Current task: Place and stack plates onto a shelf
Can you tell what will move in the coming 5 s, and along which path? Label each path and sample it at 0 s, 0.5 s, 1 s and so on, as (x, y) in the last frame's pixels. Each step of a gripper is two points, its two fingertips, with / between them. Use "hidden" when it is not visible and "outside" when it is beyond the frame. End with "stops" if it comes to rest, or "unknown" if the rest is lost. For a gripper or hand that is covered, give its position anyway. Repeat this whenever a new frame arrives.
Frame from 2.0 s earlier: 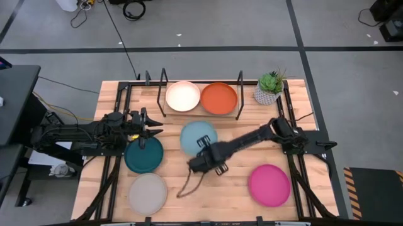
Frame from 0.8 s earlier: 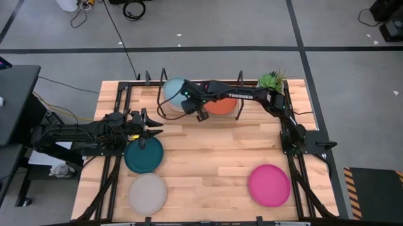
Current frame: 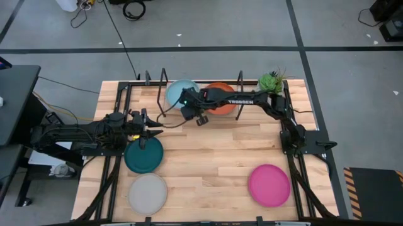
pink plate: (269, 185) (269, 185) (269, 185) (269, 185) (269, 185) (269, 185) (269, 185) (269, 185) (259, 173) (247, 157) (228, 142)
robot's right gripper: (190, 109)/(189, 107) (198, 98)/(197, 95) (197, 98)/(197, 95) (209, 142)/(209, 139) (226, 180)/(226, 177) (246, 186)/(247, 181) (247, 191)/(251, 184) (248, 191)/(251, 185) (249, 189)/(251, 186) (248, 178)/(248, 178) (237, 161)/(237, 161)

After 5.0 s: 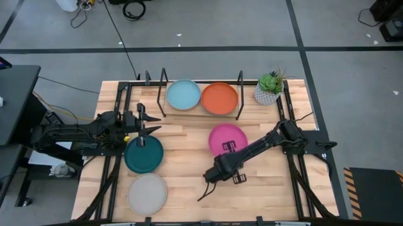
pink plate: (228, 142) (217, 122) (217, 104) (220, 98) stops
robot's left gripper: (161, 120)/(161, 126) (161, 120)/(161, 126) (161, 120)/(161, 126) (161, 120)/(161, 126) (161, 120)/(161, 126) (161, 120)/(161, 126) (161, 120)/(160, 125) (158, 114)/(158, 119) (168, 133)/(168, 137) (163, 151)/(166, 154) (163, 154)/(167, 157)
robot's right gripper: (237, 161)/(237, 161) (225, 142)/(225, 142) (225, 119)/(225, 119) (224, 115)/(224, 114) (218, 118)/(218, 115) (208, 140)/(207, 136) (208, 147)/(207, 143) (214, 147)/(214, 143) (219, 149)/(219, 145) stops

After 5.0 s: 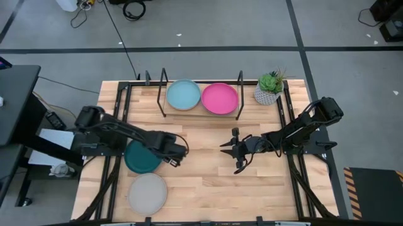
dark teal plate: (144, 154) (144, 154) (146, 150) (187, 119) (215, 87) (219, 93) (221, 97) stops
robot's left gripper: (163, 154)/(167, 157) (160, 156)/(165, 159) (163, 161)/(163, 161) (191, 142)/(191, 143) (211, 107)/(211, 107) (212, 111)/(212, 112) (211, 103)/(211, 110) (191, 139)/(193, 145) (169, 173)/(174, 178) (168, 193)/(174, 195) (165, 196)/(171, 197)
robot's right gripper: (220, 150)/(220, 146) (220, 151)/(220, 147) (220, 152)/(220, 148) (221, 155)/(220, 151) (222, 158)/(221, 155) (225, 159)/(224, 155) (225, 160)/(225, 156) (225, 157)/(225, 153) (221, 147)/(221, 144) (216, 140)/(216, 136) (216, 140)/(216, 136)

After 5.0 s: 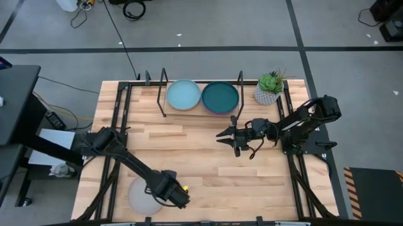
light grey plate: (148, 194) (149, 189) (176, 136) (179, 110) (181, 94) stops
robot's left gripper: (165, 196)/(171, 197) (167, 196)/(167, 196) (180, 156)/(180, 156) (183, 117)/(183, 118) (182, 107)/(182, 108) (188, 96)/(189, 102) (185, 98)/(186, 103) (186, 102)/(187, 107) (173, 120)/(173, 126) (160, 125)/(159, 131) (156, 129)/(154, 134)
robot's right gripper: (216, 140)/(216, 136) (216, 140)/(216, 137) (217, 144)/(216, 140) (221, 143)/(221, 139) (223, 140)/(223, 136) (228, 135)/(228, 132) (235, 129)/(235, 127) (243, 127)/(243, 125) (248, 127)/(248, 125) (250, 123)/(250, 121) (250, 123)/(250, 121)

